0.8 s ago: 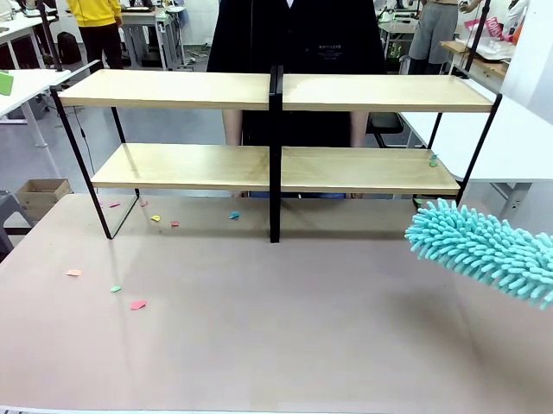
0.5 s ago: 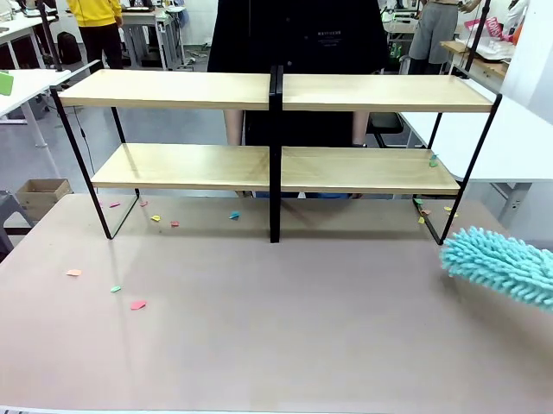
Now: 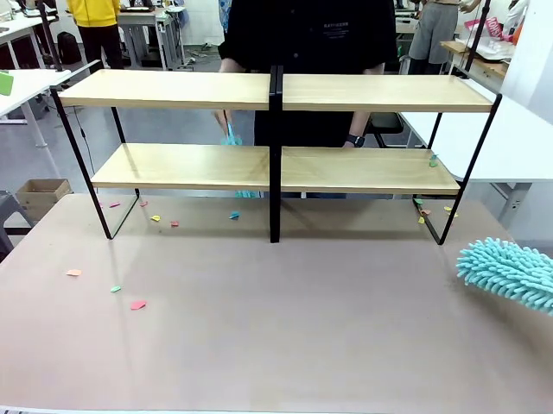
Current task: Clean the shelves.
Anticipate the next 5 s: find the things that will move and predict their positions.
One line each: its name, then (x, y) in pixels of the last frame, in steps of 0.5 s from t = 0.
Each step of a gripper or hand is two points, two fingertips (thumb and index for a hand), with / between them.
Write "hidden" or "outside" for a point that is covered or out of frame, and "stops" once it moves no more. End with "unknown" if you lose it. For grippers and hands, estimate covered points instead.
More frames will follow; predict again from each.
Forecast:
turquoise microfiber duster: (551, 288) (551, 289) (543, 287) (487, 265) (442, 254) (430, 245) (435, 234) (441, 223) (416, 225) (439, 232) (496, 245)
turquoise microfiber duster: (240, 168) (252, 178) (210, 188) (169, 190) (145, 190) (164, 185) (209, 178) (253, 170) hidden hidden hidden
blue paper scrap: (234, 216) (234, 216) hidden hidden (88, 210) stops
red paper scrap: (175, 223) (175, 223) (170, 225) hidden hidden hidden hidden (100, 209) stops
yellow paper scrap: (156, 218) (156, 218) (156, 218) hidden hidden hidden hidden (96, 210) stops
pink paper scrap: (143, 204) (143, 204) (143, 204) hidden hidden hidden hidden (101, 204) stops
salmon paper scrap: (426, 212) (426, 212) (426, 212) (426, 212) (426, 212) hidden hidden hidden (436, 208) stops
hand on the left: (232, 128)/(228, 138) (249, 130)/(242, 138) (230, 141)/(223, 146) (207, 144)/(198, 148) (194, 143)/(191, 150) (206, 143)/(204, 151) (232, 143)/(227, 150) (257, 144)/(250, 149) (259, 168)/(254, 177) (256, 182)/(253, 192) (253, 186)/(251, 195)
hand on the right: (340, 156)/(340, 167) (353, 153)/(353, 164) (349, 149)/(350, 160) (353, 149)/(355, 160) (354, 149)/(356, 160) (354, 150)/(356, 161) (355, 151)/(357, 162) (355, 153)/(357, 163) (354, 169)/(355, 180) (352, 178)/(354, 189) (351, 181)/(354, 192)
robot's right gripper: outside outside outside outside (482, 273)/(478, 271) (459, 274)/(454, 272) (467, 258)/(461, 257) (457, 244)/(451, 243) (438, 251)/(432, 251) (441, 262)/(436, 261) outside

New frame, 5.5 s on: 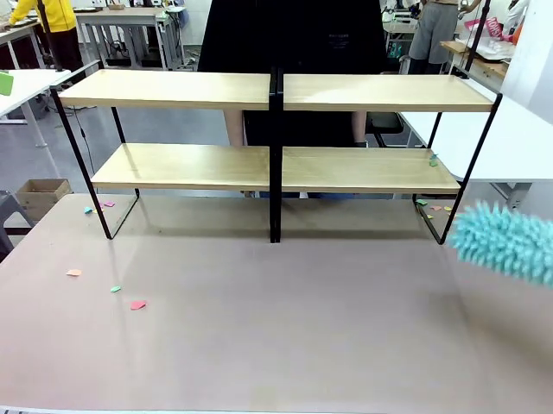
turquoise microfiber duster: (551, 257) (551, 219) (550, 228) (537, 236) (523, 244) (493, 283) (462, 300) (428, 296) (430, 298) (433, 300) (435, 301)
hand on the left: (250, 190)/(248, 198) (259, 187)/(257, 195) (273, 181)/(271, 190) outside outside outside outside outside outside outside outside
hand on the right: (351, 184)/(353, 194) (355, 179)/(358, 190) (367, 176)/(368, 186) stops
robot's left gripper: (2, 85)/outside (2, 85)/outside (2, 85)/outside (2, 85)/outside (0, 119)/outside (20, 168)/(33, 206) (109, 244)/(118, 274) (90, 225)/(98, 257) stops
robot's right gripper: outside outside outside outside outside outside outside (520, 295)/(526, 276) (526, 267)/(519, 254) (550, 251)/(548, 214) (551, 253)/(550, 211)

